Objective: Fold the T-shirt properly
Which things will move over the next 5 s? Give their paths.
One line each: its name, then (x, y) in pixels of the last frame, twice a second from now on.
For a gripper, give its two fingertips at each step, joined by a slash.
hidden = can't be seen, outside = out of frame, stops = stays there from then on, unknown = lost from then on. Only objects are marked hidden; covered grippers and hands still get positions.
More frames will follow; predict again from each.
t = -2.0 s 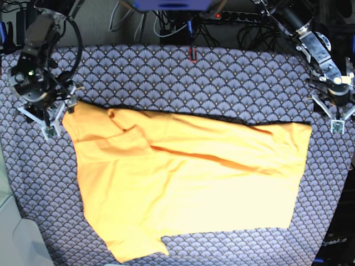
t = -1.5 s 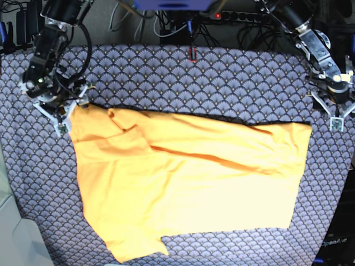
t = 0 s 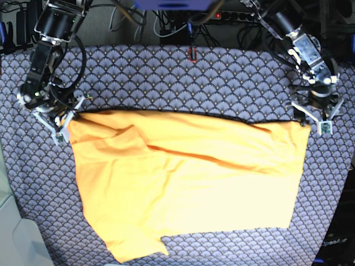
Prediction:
yellow T-shirt: (184, 178) (184, 178) (184, 178) (184, 178) (184, 178) (184, 164) (188, 149) (192, 137) (193, 132) stops
robot's left gripper: (325, 124)/(304, 126) (313, 136)/(294, 141) (315, 130)/(297, 137) (311, 131)/(293, 139) (298, 134)/(297, 135) (307, 116)/(306, 116) (314, 95)/(313, 95) (318, 79)/(317, 79) (318, 74)/(317, 74) (318, 75)/(317, 75) (326, 75)/(316, 76)
robot's right gripper: (76, 114)/(75, 115) (77, 114)/(75, 114) (75, 114)/(73, 114) (75, 114)/(73, 114) (75, 114)/(73, 114) (68, 106)/(66, 107) (68, 93)/(67, 94) (79, 74)/(77, 75) (77, 67)/(75, 68) (70, 67)/(67, 68) (72, 62)/(66, 64)

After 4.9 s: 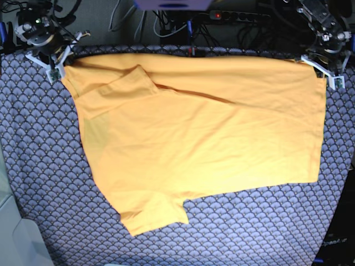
robot's left gripper: (323, 75)/(319, 76) (336, 65)/(323, 67) (348, 54)/(335, 58) outside/(343, 80) outside/(345, 99) outside/(342, 83) outside/(342, 86) outside/(343, 85) stops
robot's right gripper: (72, 61)/(66, 64) (58, 68)/(52, 70) (51, 77)/(45, 79) (47, 108)/(41, 110) (72, 111)/(66, 114) (79, 97)/(73, 99) (91, 89)/(87, 90) (98, 86)/(97, 87) (122, 120)/(121, 121) (101, 127)/(100, 127) (85, 114)/(78, 118)

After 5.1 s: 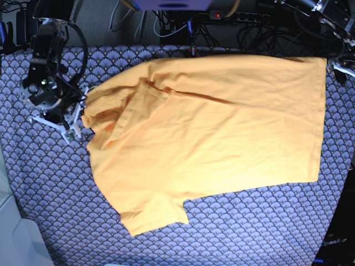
yellow T-shirt: (197, 133) (197, 133) (196, 133) (195, 132) (194, 131) (183, 127) stops
robot's left gripper: outside/(344, 85) outside/(344, 84) outside/(344, 84) outside/(344, 86) outside/(344, 86) outside/(344, 87) outside/(346, 89) outside/(339, 131) (338, 140)/(313, 147) (349, 135)/(323, 142) (347, 125)/(321, 131)
robot's right gripper: (83, 113)/(72, 118) (90, 99)/(76, 107) (96, 96)/(84, 103) (80, 95)/(79, 96) (79, 77)/(78, 77) (56, 69)/(54, 70) (58, 64)/(45, 68) (50, 144)/(37, 150) (97, 180)/(86, 185) (112, 195)/(102, 198) (110, 177)/(99, 181)

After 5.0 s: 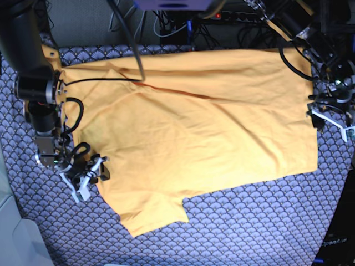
robot's left gripper: (347, 125)/(321, 131) (350, 125)/(324, 132) (349, 122)/(323, 128) (347, 119)/(321, 125) (347, 115)/(321, 121) (345, 114)/(319, 120) (344, 114)/(319, 120) (345, 125)/(320, 133) (343, 153)/(320, 163) (319, 160)/(299, 171) (311, 167)/(290, 176)
robot's right gripper: (110, 177)/(99, 181) (109, 185)/(98, 187) (105, 187)/(93, 190) (102, 188)/(90, 190) (107, 182)/(95, 183) (110, 182)/(97, 183) (106, 181)/(101, 182) (98, 187)/(96, 187) (98, 184)/(96, 184) (97, 184)/(96, 184) (97, 181)/(96, 181)

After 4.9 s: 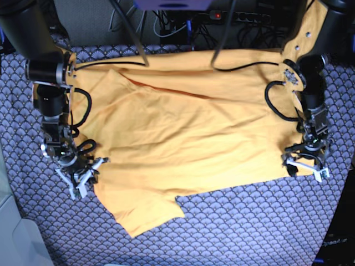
yellow T-shirt: (181, 127) (180, 127) (179, 123) (177, 115) (178, 107) (179, 101) (180, 94) (178, 91) (176, 89) stops
robot's left gripper: (313, 165)/(292, 175) (300, 170)/(299, 170) (308, 154)/(308, 154) (311, 151)/(310, 151) (318, 135)/(317, 135) (318, 125)/(317, 125) (319, 130)/(318, 129) (312, 112)/(312, 112) (310, 102)/(310, 102) (309, 98)/(308, 98) (307, 97)/(306, 96)
robot's right gripper: (97, 181)/(96, 181) (97, 181)/(96, 181) (95, 190)/(94, 190) (90, 175)/(89, 176) (71, 153)/(70, 153) (73, 126)/(71, 127) (67, 110)/(65, 110) (70, 96)/(68, 96) (65, 91)/(63, 92) (66, 80)/(64, 81) (65, 81)/(64, 81)

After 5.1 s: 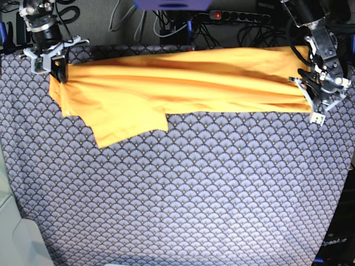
robot's left gripper: (307, 97)/(306, 96) (317, 98)/(302, 93) (333, 85)/(318, 83) (349, 91)/(334, 91) (338, 70)/(323, 71) (346, 62)/(331, 64) (346, 86)/(331, 89) (334, 80)/(318, 82) (336, 73)/(320, 75) (333, 62)/(317, 64) (332, 56)/(316, 57)
robot's right gripper: (65, 81)/(64, 81) (72, 80)/(56, 82) (63, 85)/(45, 87) (65, 88)/(47, 89) (65, 88)/(47, 90) (65, 88)/(47, 89) (65, 88)/(47, 89) (65, 88)/(48, 90) (65, 88)/(48, 89) (60, 119)/(43, 124) (93, 134)/(77, 144)

